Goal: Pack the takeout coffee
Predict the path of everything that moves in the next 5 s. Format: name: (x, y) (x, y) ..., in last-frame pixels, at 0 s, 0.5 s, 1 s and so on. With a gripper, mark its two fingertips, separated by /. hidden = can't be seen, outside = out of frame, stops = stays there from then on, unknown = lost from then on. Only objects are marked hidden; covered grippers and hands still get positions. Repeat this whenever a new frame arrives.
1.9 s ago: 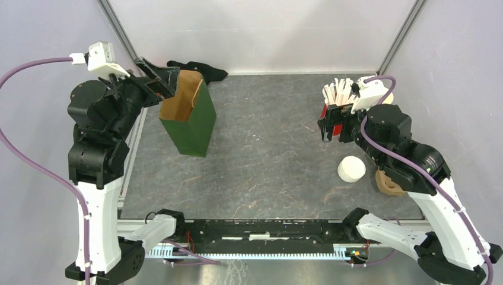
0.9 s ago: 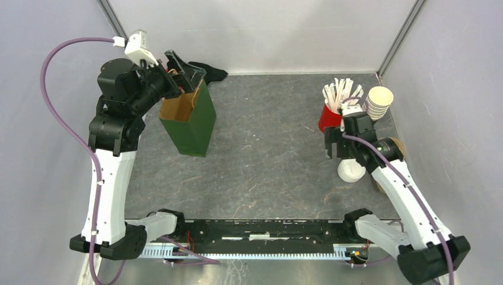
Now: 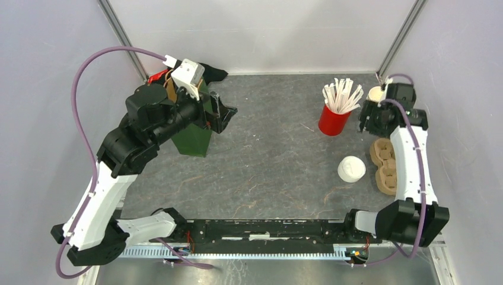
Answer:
black paper coffee cup: (378, 100) (378, 100) (378, 100) (378, 100) (377, 98) (378, 95) (392, 75) (284, 68) (277, 143) (279, 173) (287, 174)
robot's left gripper: (212, 96)/(236, 107) (217, 80)/(243, 90) (225, 80)/(250, 91) (220, 76)/(246, 86) (219, 74)/(245, 84) (220, 74)/(245, 84) (217, 76)/(242, 85) (199, 72)/(228, 78) (187, 68)/(217, 72) (192, 69)/(222, 74) (192, 69)/(222, 74)
robot's right gripper: (359, 129)/(380, 134) (390, 102)/(406, 110) (393, 96)/(400, 99) (390, 97)/(394, 99) (393, 96)/(393, 96) (394, 94)/(394, 94) (414, 72)/(414, 72) (301, 57)/(301, 57) (280, 152)/(280, 152) (283, 165)/(283, 165) (295, 162)/(295, 162)

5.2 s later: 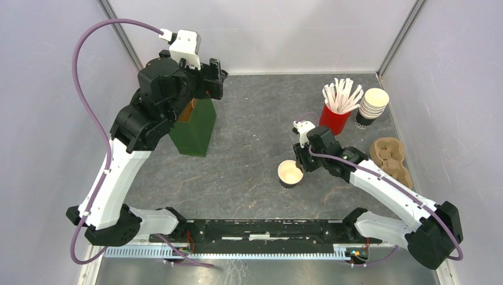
white plastic lid: hidden (351, 168) (351, 168) (351, 168) (351, 168) (351, 168) (348, 161) (344, 149) (297, 158) (239, 171) (197, 188)
robot's left gripper: (193, 69)/(223, 74) (195, 69)/(224, 75) (198, 70)/(226, 76) (198, 70)/(227, 76) (198, 70)/(227, 76) (200, 71)/(228, 77) (201, 72)/(229, 78) (208, 84)/(234, 91) (255, 95)/(273, 92) (248, 109)/(261, 100) (218, 164)/(239, 157)
robot's right gripper: (297, 164)/(303, 161) (341, 150)/(353, 152) (342, 162)/(348, 164) (341, 164)/(343, 165) (342, 164)/(342, 164) (343, 164)/(343, 164) (345, 159)/(345, 159) (342, 147)/(342, 147) (307, 113)/(307, 113) (291, 107)/(291, 107) (291, 134)/(292, 134)

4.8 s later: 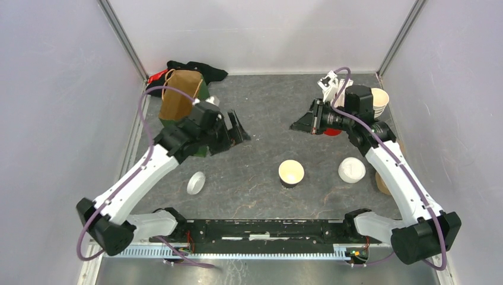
white plastic lid: (196, 183) (201, 199) (200, 196) (198, 197) (198, 198) (201, 195) (216, 182) (262, 110) (269, 108) stops
green paper bag: (188, 113) (187, 110) (183, 110) (178, 109) stops
robot's left gripper: (229, 147)/(249, 138) (213, 166)/(235, 159) (210, 180)/(229, 170) (203, 189)/(215, 181) (204, 190)/(210, 186) (206, 189)/(207, 188) (226, 170)/(226, 170) (260, 105)/(260, 105) (264, 103)/(264, 103) stops
robot's right gripper: (290, 126)/(290, 126) (292, 140)/(295, 139) (290, 147)/(294, 145) (291, 150)/(295, 147) (292, 151)/(296, 148) (292, 151)/(297, 148) (293, 151)/(302, 145) (288, 129)/(295, 121) (281, 110)/(286, 103) (271, 111)/(278, 104) (270, 113)/(280, 107)

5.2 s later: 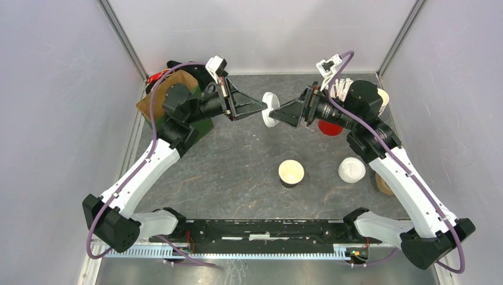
white plastic lid: (270, 109) (275, 116) (281, 124) (292, 152) (293, 170) stops
robot's left gripper: (267, 105)/(267, 105) (267, 105)/(267, 105) (266, 111)/(267, 107) (249, 125)/(260, 118) (246, 128)/(261, 121) (242, 130)/(257, 124) stops
robot's right gripper: (271, 112)/(280, 106) (269, 112)/(277, 107) (273, 116)/(282, 111) (293, 155)/(308, 147) (286, 173)/(301, 161) (285, 173)/(301, 162) stops

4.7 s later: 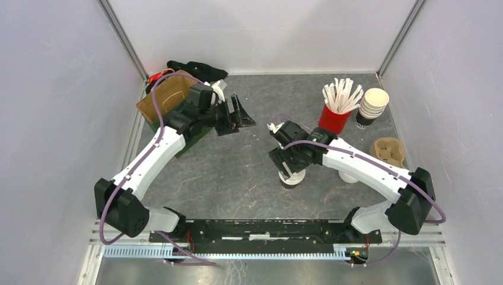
robot's left gripper: (239, 130)/(254, 123) (239, 130)/(254, 124) (240, 130)/(255, 124) (240, 130)/(255, 124) (241, 131)/(257, 125) (268, 152)/(278, 150) (274, 168)/(280, 166) (276, 168)/(280, 167) (277, 168)/(281, 166) (276, 168)/(280, 167) (274, 163)/(284, 160)
robot's right gripper: (284, 175)/(302, 164) (284, 176)/(301, 165) (284, 176)/(301, 164) (285, 178)/(302, 166) (282, 174)/(302, 161) (295, 165)/(314, 157) (289, 173)/(306, 163) (286, 176)/(303, 164) (286, 174)/(302, 163) (286, 173)/(303, 162) (296, 156)/(311, 151)

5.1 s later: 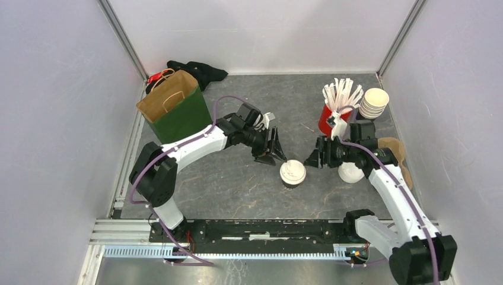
robot's right gripper: (303, 163)/(315, 161) (302, 172)/(311, 171) (302, 171)/(308, 170) (300, 171)/(304, 169) (295, 168)/(299, 165) (306, 160)/(314, 160) (302, 179)/(306, 181) (300, 177)/(303, 179) (300, 179)/(302, 181) (303, 169)/(312, 170) (298, 168)/(303, 168)

